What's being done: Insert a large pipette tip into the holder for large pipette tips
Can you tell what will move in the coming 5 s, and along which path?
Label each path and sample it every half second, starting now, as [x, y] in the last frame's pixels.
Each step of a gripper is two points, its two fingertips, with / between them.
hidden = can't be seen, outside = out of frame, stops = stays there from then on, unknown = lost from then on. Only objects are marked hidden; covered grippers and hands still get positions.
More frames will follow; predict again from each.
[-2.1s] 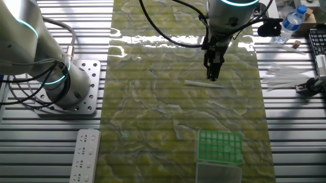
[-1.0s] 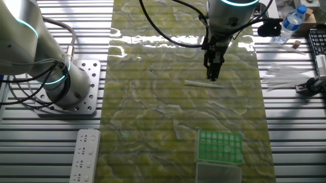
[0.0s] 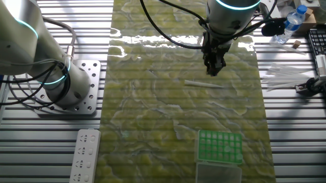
gripper: [206, 59]/[209, 72] [207, 65]/[208, 66] [209, 64]/[209, 64] [208, 66]/[208, 66] [207, 70]/[207, 70] [206, 73]/[206, 73] [205, 73]/[205, 73] [205, 73]/[205, 73] [205, 73]/[205, 73] [205, 73]/[205, 73] [199, 74]/[199, 76]

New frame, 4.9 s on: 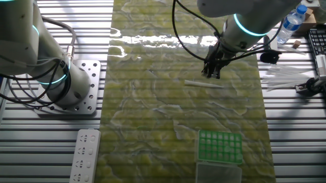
large translucent pipette tip: [203, 84] [203, 84] [203, 84] [203, 84] [203, 84] [202, 84] [205, 83] [208, 81] [211, 81] [213, 87] [216, 90]
gripper: [202, 74]/[202, 75] [195, 76]/[194, 80] [190, 78]/[190, 82] [189, 79]/[189, 83] [188, 79]/[188, 84] [187, 80]/[187, 83] [188, 80]/[188, 82] [195, 81]/[196, 84] [206, 83]/[207, 85] [210, 90]/[213, 91] [213, 94]/[216, 95]

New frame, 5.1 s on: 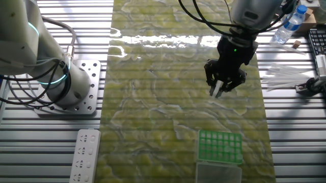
large translucent pipette tip: [216, 90] [216, 90] [217, 90] [219, 93] [221, 104] [222, 113] [220, 116] [219, 118] [218, 120] [219, 121] [220, 130]
gripper: [213, 94]/[216, 96] [213, 94]/[216, 95] [214, 94]/[217, 95] [215, 99]/[218, 100] [219, 113]/[222, 114] [214, 125]/[218, 126] [216, 122]/[219, 123] [215, 121]/[219, 123] [215, 121]/[218, 123] [215, 122]/[219, 123] [218, 138]/[221, 139]

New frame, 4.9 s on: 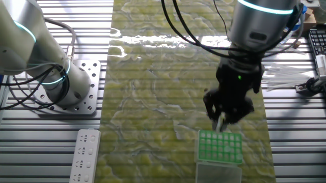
large translucent pipette tip: [219, 126] [223, 147] [213, 164] [214, 167] [213, 172] [213, 174] [213, 177] [214, 178] [218, 177] [219, 176] [219, 175]
gripper: [217, 131]/[220, 131] [220, 150]/[224, 151] [210, 165]/[214, 166] [212, 170]/[216, 171] [210, 173]/[214, 174] [207, 182]/outside outside outside [214, 182]/outside [215, 181]/[219, 182] [216, 181]/[220, 182]

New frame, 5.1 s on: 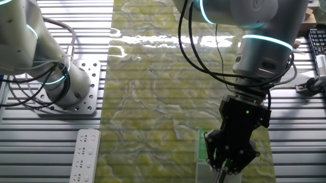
large translucent pipette tip: [220, 175] [220, 173] [221, 170] [221, 168] [222, 167] [222, 166] [222, 164] [222, 163] [222, 161] [222, 160] hidden
gripper: [216, 181]/[220, 182] [218, 177]/[222, 178] [219, 173]/[223, 175] [219, 172]/[223, 173] [219, 171]/[223, 172] [219, 169]/[223, 170] [219, 167]/[223, 168] [219, 166]/[223, 167] [219, 164]/[223, 165] [219, 162]/[222, 164] [218, 162]/[222, 163]

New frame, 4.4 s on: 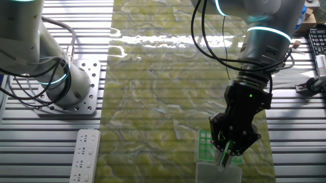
gripper: [219, 162]/[222, 164] [218, 162]/[221, 163] [216, 158]/[219, 160] [214, 152]/[219, 154] [212, 137]/[226, 147] [221, 126]/[231, 136] [237, 121]/[237, 121] [248, 114]/[248, 114] [256, 110]/[256, 110] [259, 109]/[259, 109] [259, 109]/[259, 109]

